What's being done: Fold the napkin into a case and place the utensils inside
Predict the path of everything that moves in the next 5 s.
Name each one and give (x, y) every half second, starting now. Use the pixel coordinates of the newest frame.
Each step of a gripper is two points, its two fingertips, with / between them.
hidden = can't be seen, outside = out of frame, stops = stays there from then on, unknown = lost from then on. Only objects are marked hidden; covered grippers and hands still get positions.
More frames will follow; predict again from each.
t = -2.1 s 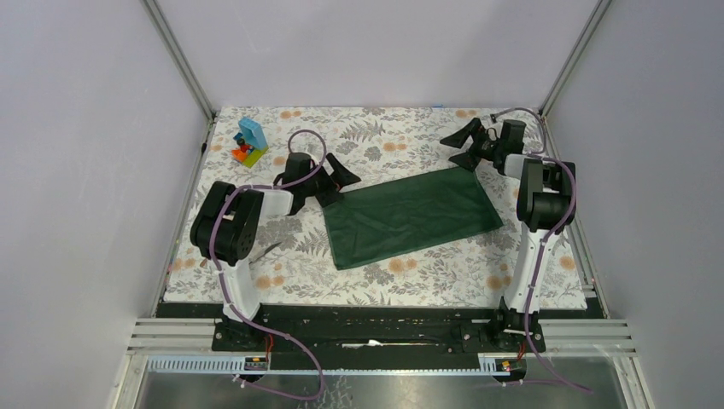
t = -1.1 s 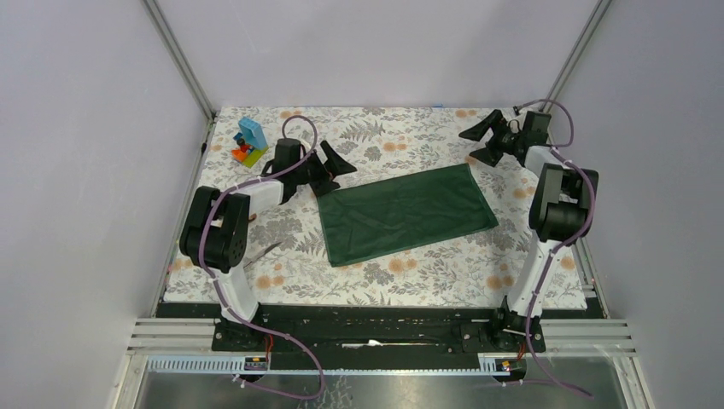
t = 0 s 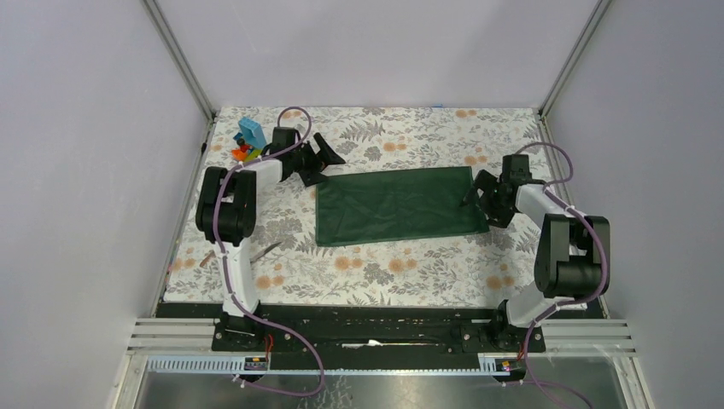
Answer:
robot's left gripper: (327, 178)/(343, 162) (314, 181)/(337, 172) (304, 201)/(329, 195) (304, 201)/(329, 195) (305, 201)/(330, 195) (306, 201)/(330, 196) (306, 201)/(331, 195) (306, 201)/(331, 195) (307, 201)/(331, 196) (320, 228)/(341, 221) (336, 240)/(350, 235)
robot's right gripper: (462, 205)/(486, 221) (481, 217)/(489, 221) stops

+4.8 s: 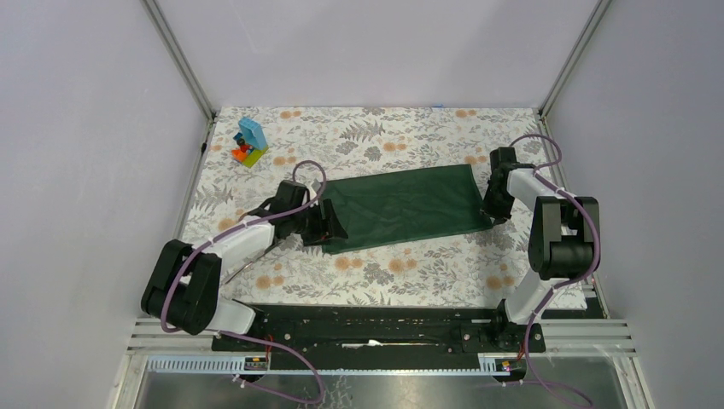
dark green napkin: (403, 209) (403, 209) (403, 209) (403, 209) (403, 209) (426, 208) (442, 208) (426, 209) (414, 211) stops
robot's left gripper: (330, 241)/(346, 236) (337, 240)/(352, 234) (331, 235)/(352, 230) (327, 226)/(349, 222) (326, 221)/(348, 216) (326, 223)/(348, 218) (326, 222)/(348, 218) (324, 223)/(347, 219) (321, 224)/(343, 219) stops
robot's right gripper: (485, 221)/(493, 223) (460, 210)/(484, 217) (457, 188)/(483, 189) (459, 200)/(483, 199) (471, 198)/(471, 198) (499, 203)/(499, 203) (510, 199)/(510, 199) (438, 203)/(438, 203) (397, 215)/(397, 215) (386, 215)/(386, 215) (382, 210)/(382, 210)

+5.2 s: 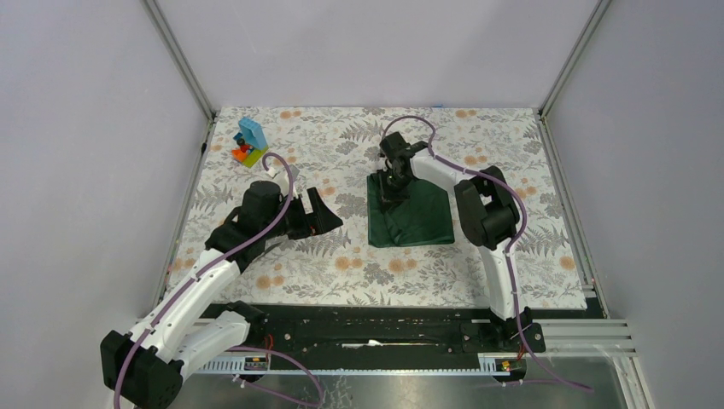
robot's left gripper: (319, 226)/(341, 221) (319, 226)/(341, 221) (332, 238)/(352, 232) (374, 239)/(389, 234) (383, 239)/(393, 236) (376, 236)/(389, 231) (384, 183)/(396, 176) (375, 176)/(385, 166) (380, 171)/(391, 160) stops
robot's right gripper: (383, 211)/(383, 211) (370, 200)/(381, 201) (391, 211)/(401, 215) (419, 213)/(430, 220) (432, 211)/(446, 224) (433, 213)/(447, 228) (432, 160)/(441, 177) (430, 156)/(437, 173) (435, 156)/(450, 171) (420, 219)/(435, 234) (423, 221)/(440, 234)

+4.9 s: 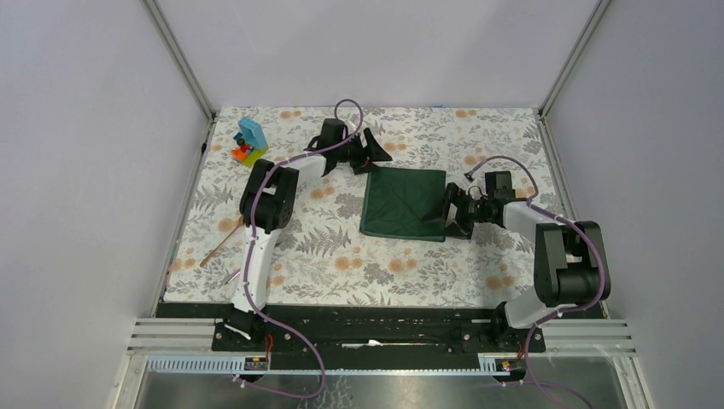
dark green napkin: (404, 203) (404, 203) (404, 203) (404, 203) (404, 205) (406, 216) (425, 213) (423, 206) stops
robot's left gripper: (378, 167)/(390, 158) (366, 149)/(385, 139) (325, 179)/(348, 177) (305, 237)/(330, 232) (312, 235)/(334, 229) (315, 233)/(337, 226) (322, 229)/(342, 221) (347, 238)/(368, 234) (373, 228)/(390, 227) (377, 228)/(389, 227) (379, 231)/(384, 230)
robot's right gripper: (423, 220)/(439, 233) (432, 203)/(464, 204) (426, 222)/(449, 221) (375, 213)/(381, 212) (368, 213)/(368, 213) (384, 247)/(384, 247) (442, 241)/(442, 241) (440, 225)/(455, 226) (463, 232)/(475, 238) (461, 234)/(468, 238) (462, 235)/(466, 238)

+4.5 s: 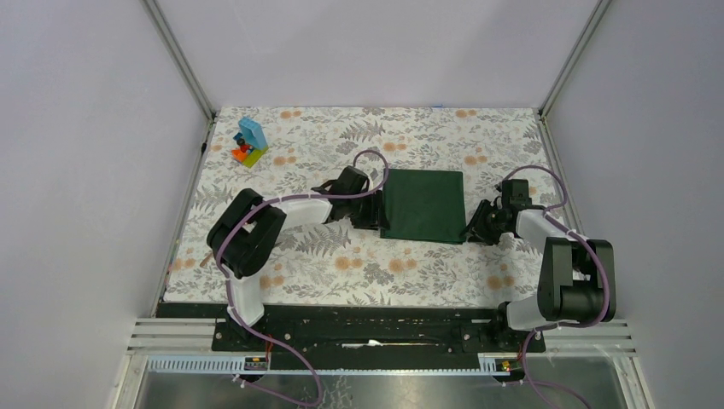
robot's right gripper: (462, 234)/(468, 239) (462, 235)/(466, 238) (461, 234)/(466, 237) (459, 233)/(464, 236) (460, 232)/(464, 234) (462, 234)/(462, 234) (461, 234)/(461, 234) (457, 233)/(457, 233) (409, 194)/(409, 194) (394, 180)/(394, 180) (392, 176)/(392, 176)

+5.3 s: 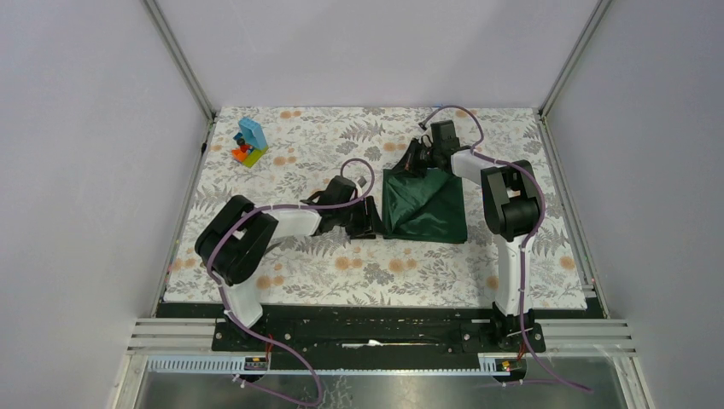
robot's left gripper: (375, 236)/(387, 233) (380, 234)/(385, 233) (380, 234)/(384, 233) (378, 235)/(383, 234) (389, 220)/(393, 219) (392, 227)/(394, 226) stops
robot's right gripper: (391, 173)/(391, 173) (389, 172)/(389, 172) (389, 171)/(389, 171) (389, 170)/(389, 170) (389, 170)/(389, 170) (388, 169)/(389, 170) (388, 160)/(404, 167) (410, 181)/(427, 191) (393, 195)/(404, 207) (398, 193)/(409, 206) (424, 167)/(435, 182)

